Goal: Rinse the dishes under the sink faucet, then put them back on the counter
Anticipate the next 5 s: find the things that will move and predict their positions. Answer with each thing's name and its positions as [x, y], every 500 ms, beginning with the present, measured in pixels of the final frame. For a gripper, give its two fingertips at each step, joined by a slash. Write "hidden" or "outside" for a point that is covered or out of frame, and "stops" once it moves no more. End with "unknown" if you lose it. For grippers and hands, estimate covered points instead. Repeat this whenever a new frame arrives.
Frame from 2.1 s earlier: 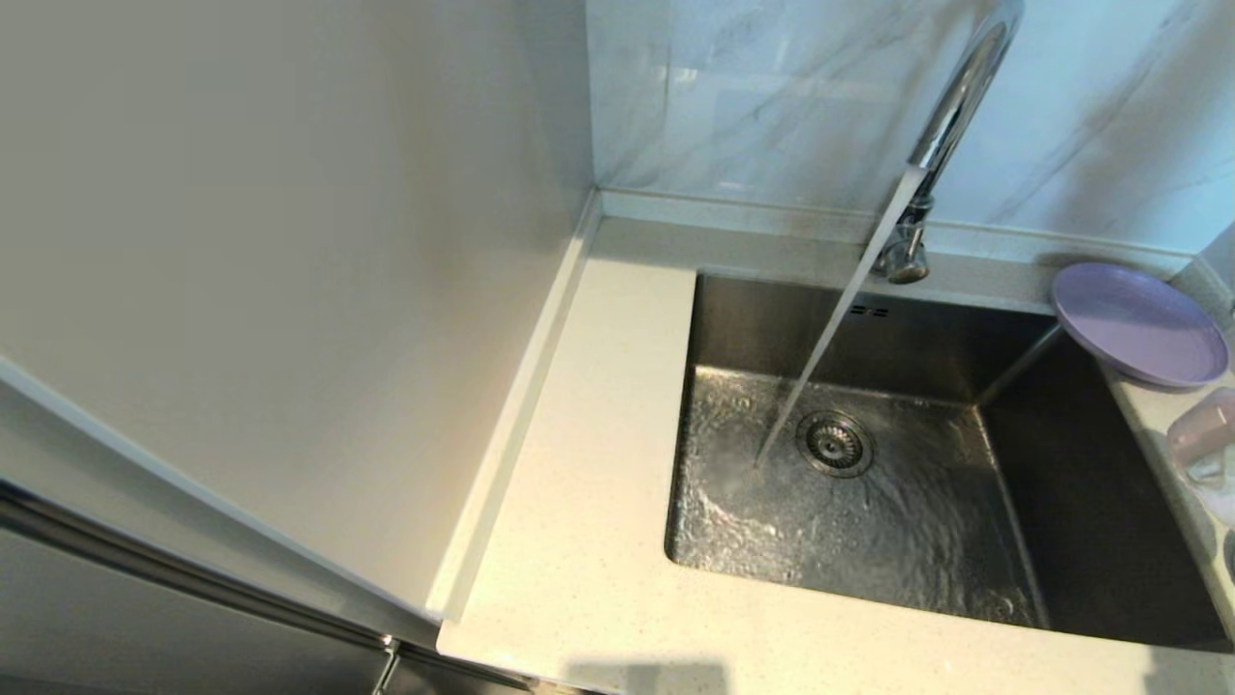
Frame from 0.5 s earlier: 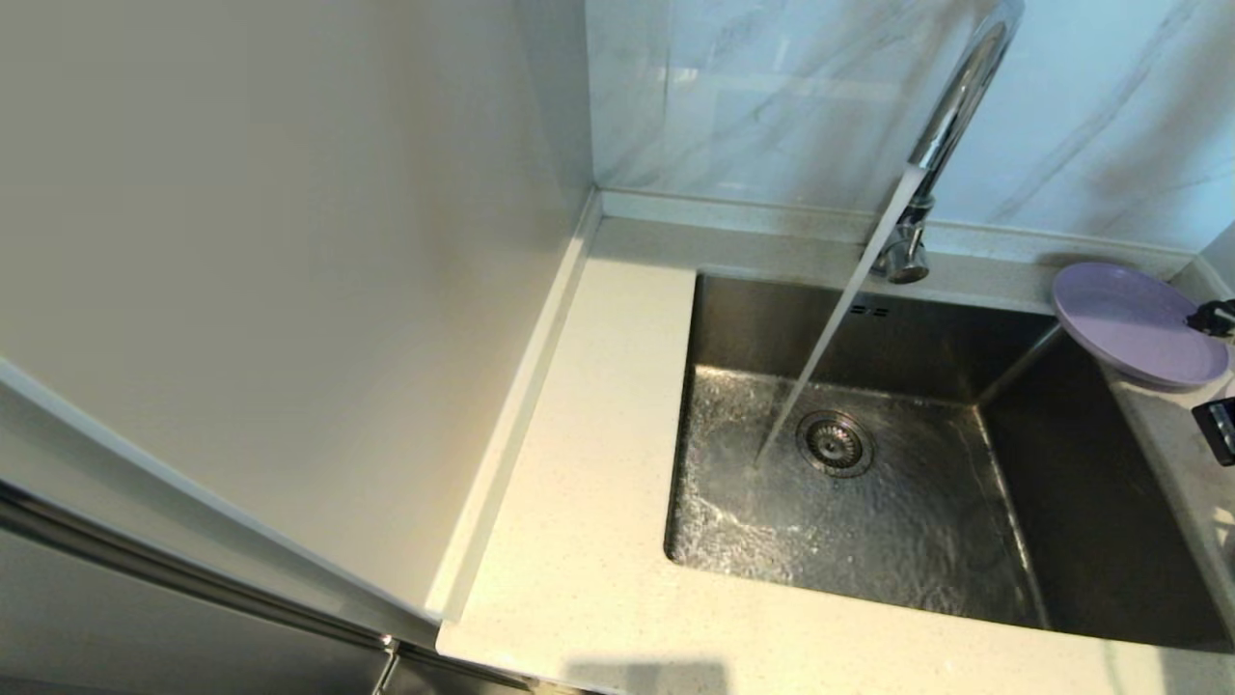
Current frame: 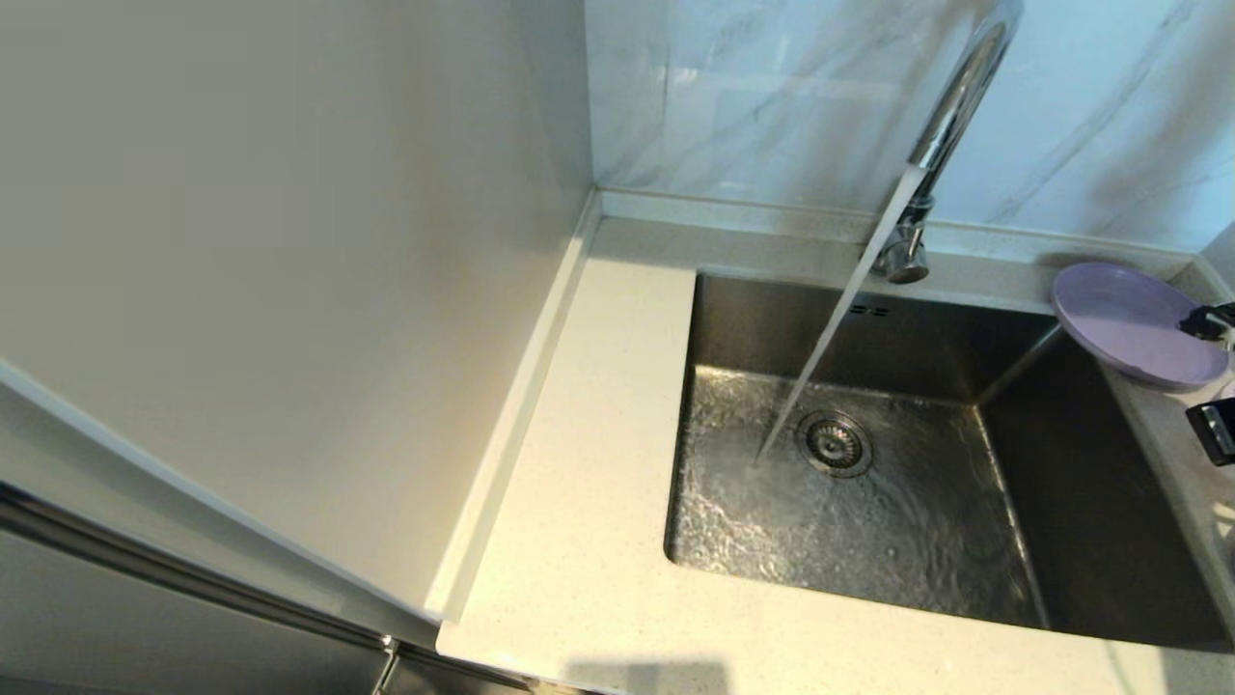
robot's right gripper: [1212, 452]/[1215, 452] [1182, 461]/[1233, 452] [1172, 449]/outside [1225, 403]/outside outside outside outside outside [1227, 556]/outside [1203, 557]/outside outside

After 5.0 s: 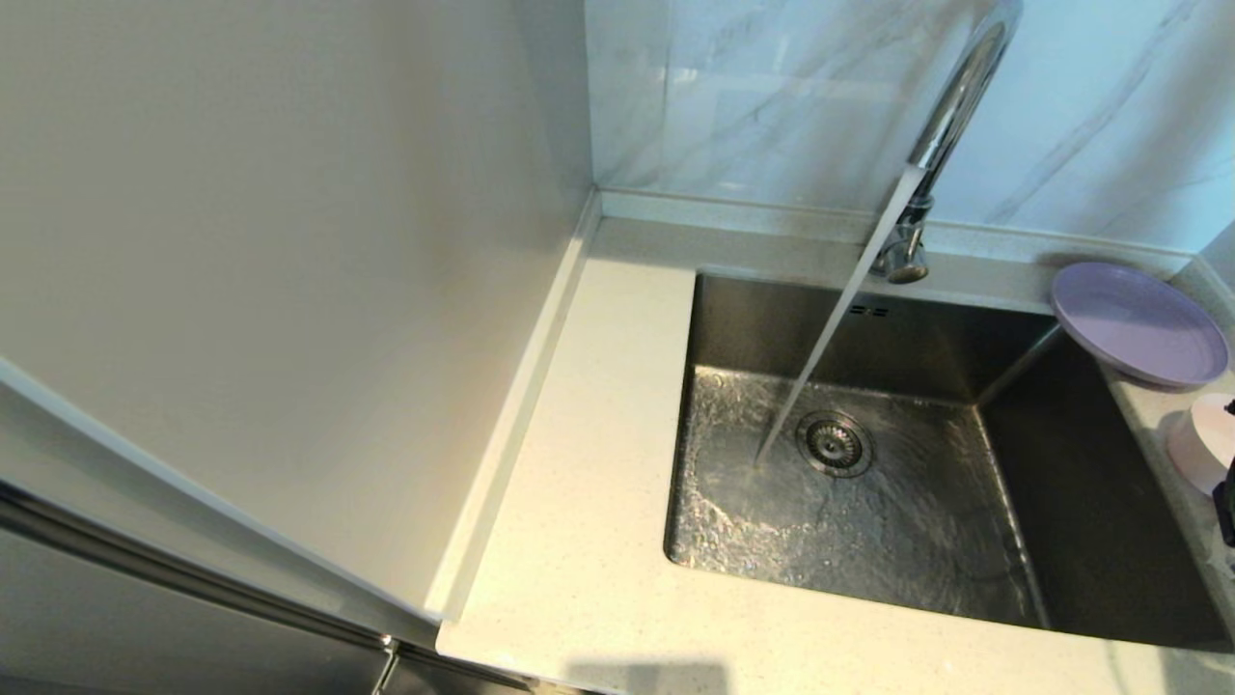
white bowl: [1233, 558] hidden hidden hidden [1115, 471] [958, 429] [878, 378] [869, 347] [861, 315] [885, 313] [970, 344]
robot's right gripper: outside outside outside outside [1110, 527]/[1111, 525] [963, 480]/[963, 477] [884, 428]/[884, 426] [851, 373]/[852, 371] [838, 345]/[840, 344] [864, 340]/[865, 339] [993, 361]/[994, 360]

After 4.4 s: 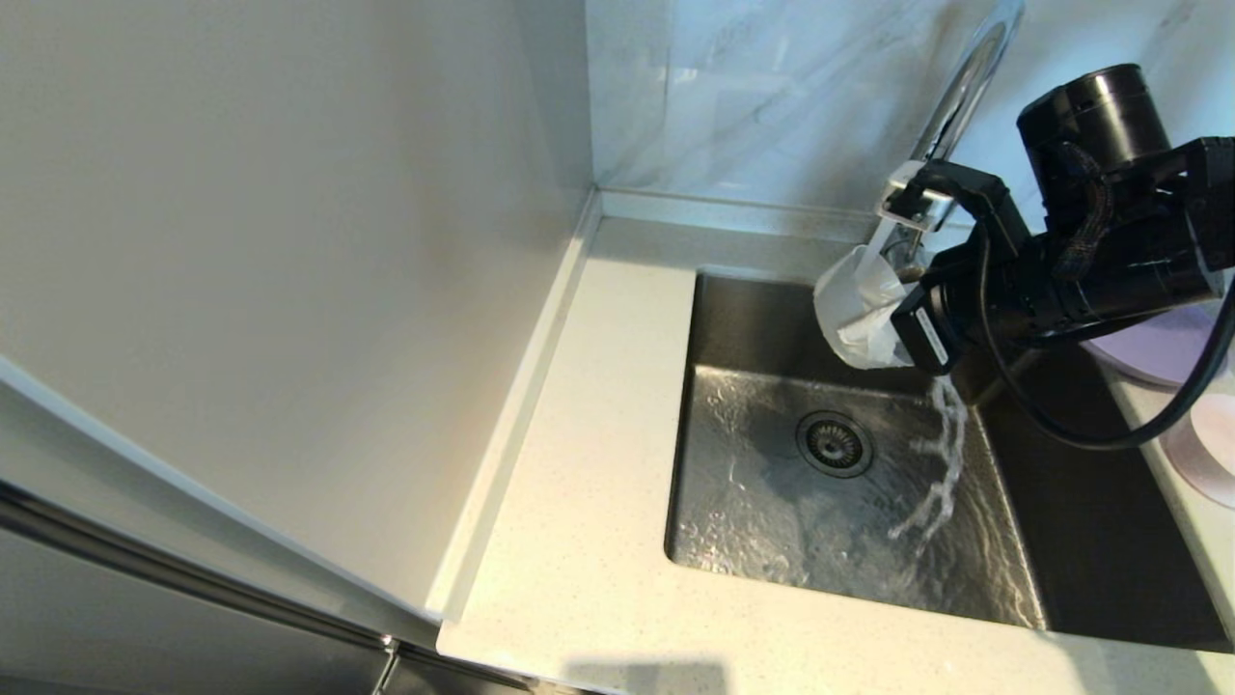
white bowl: [868, 307] [953, 338] [1021, 361] [961, 318] [943, 292] [914, 302] [887, 311] [868, 314] [902, 334] [961, 363] [1020, 392]
robot's right gripper: [848, 342]/[849, 341] [975, 353]/[976, 352] [996, 358]/[997, 359] [959, 272]/[959, 274] [959, 236]/[959, 238] [927, 254]/[927, 256] [895, 266]/[895, 269] [877, 268]/[877, 270] [878, 274]/[878, 276] [977, 280]/[978, 282] [1027, 300]/[1027, 301]

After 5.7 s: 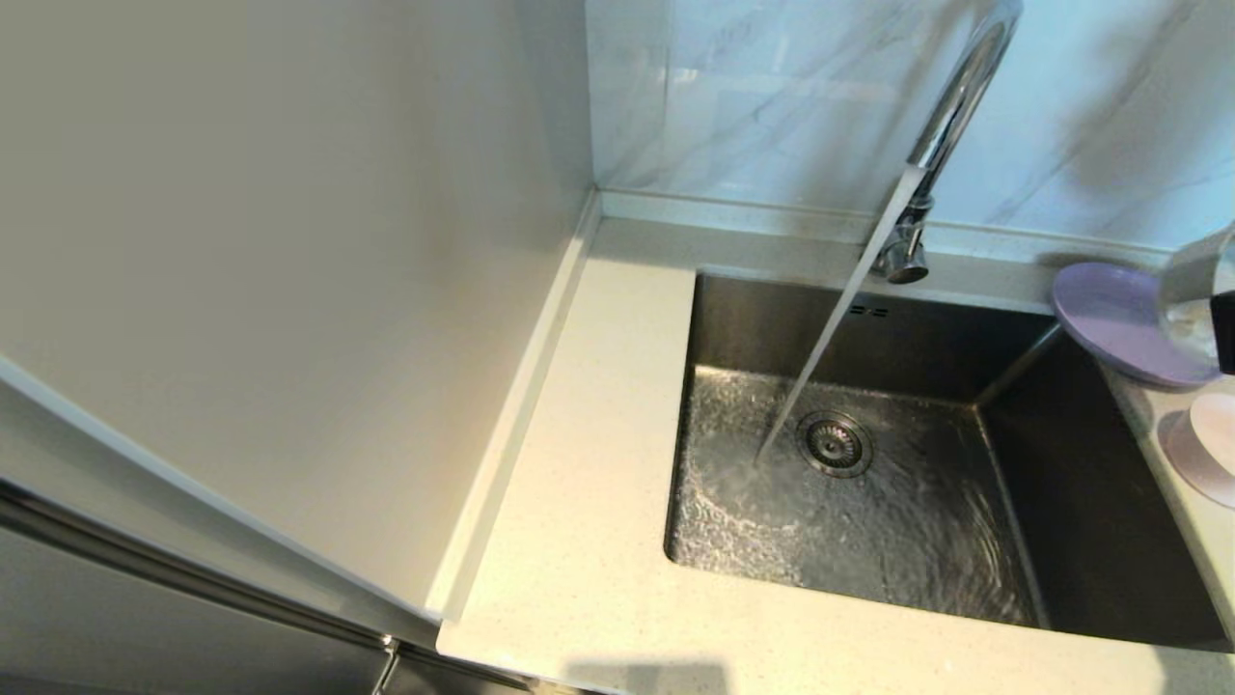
robot's right gripper: [1178, 321]/[1181, 320] outside outside outside outside outside outside outside outside [1181, 362]/[1184, 362] [1048, 299]/[1051, 299]

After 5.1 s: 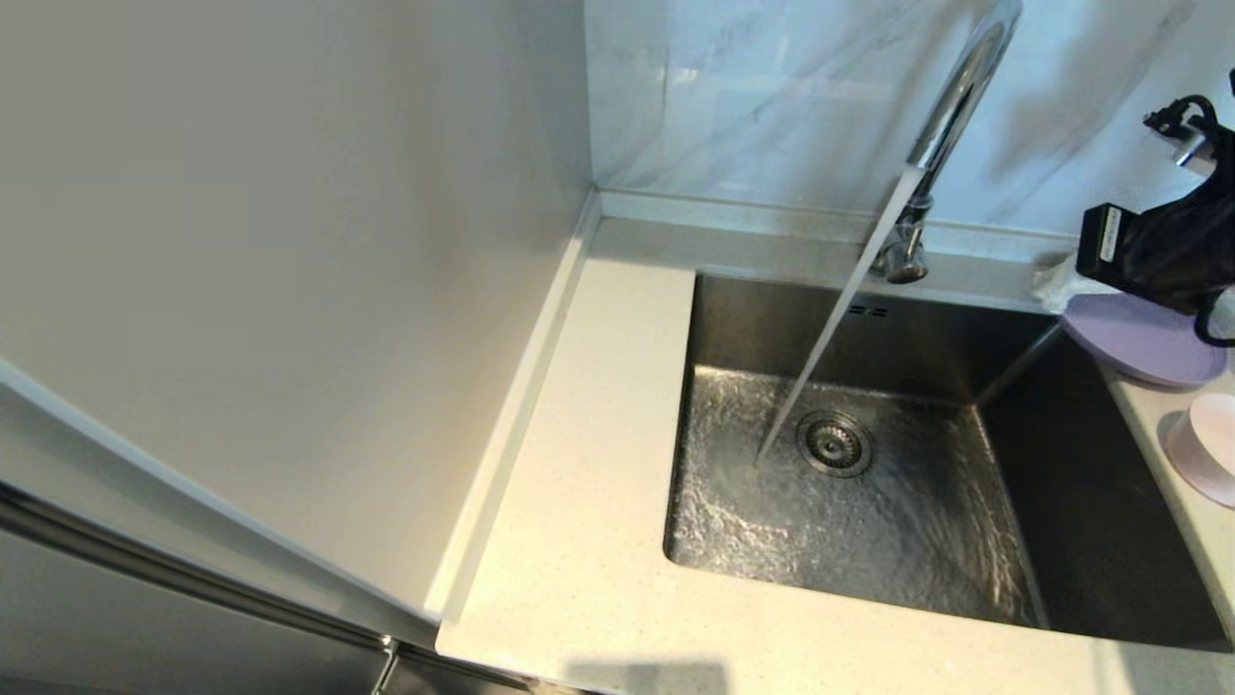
robot's right gripper: [1039, 296]/[1042, 296] [975, 272]/[976, 273] [918, 289]/[919, 290] [882, 269]/[884, 270] [887, 269]/[888, 270] [893, 252]/[895, 253] [903, 254]/[904, 255] [923, 223]/[924, 224] [931, 205]/[932, 206] [956, 192]/[958, 193] [1055, 392]/[1057, 392]

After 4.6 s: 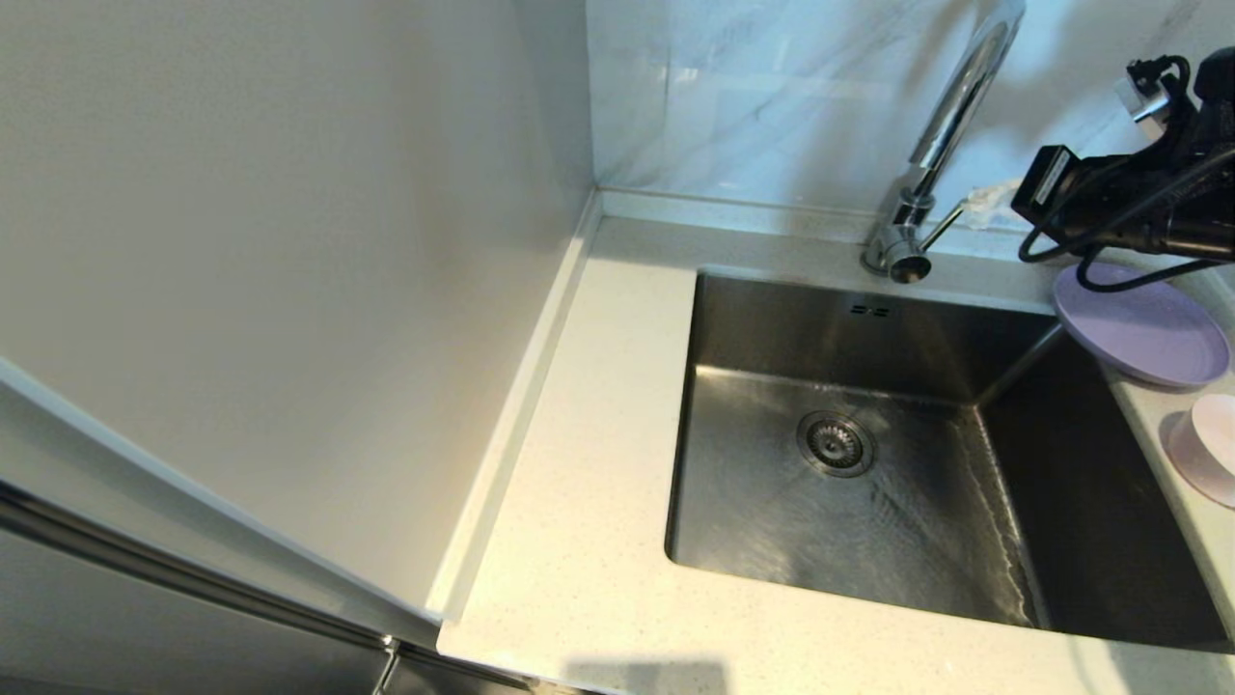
robot's right gripper: [972, 206]/[973, 207] [1069, 427]/[1072, 428] [1216, 196]/[1220, 196] outside outside outside outside outside outside outside outside

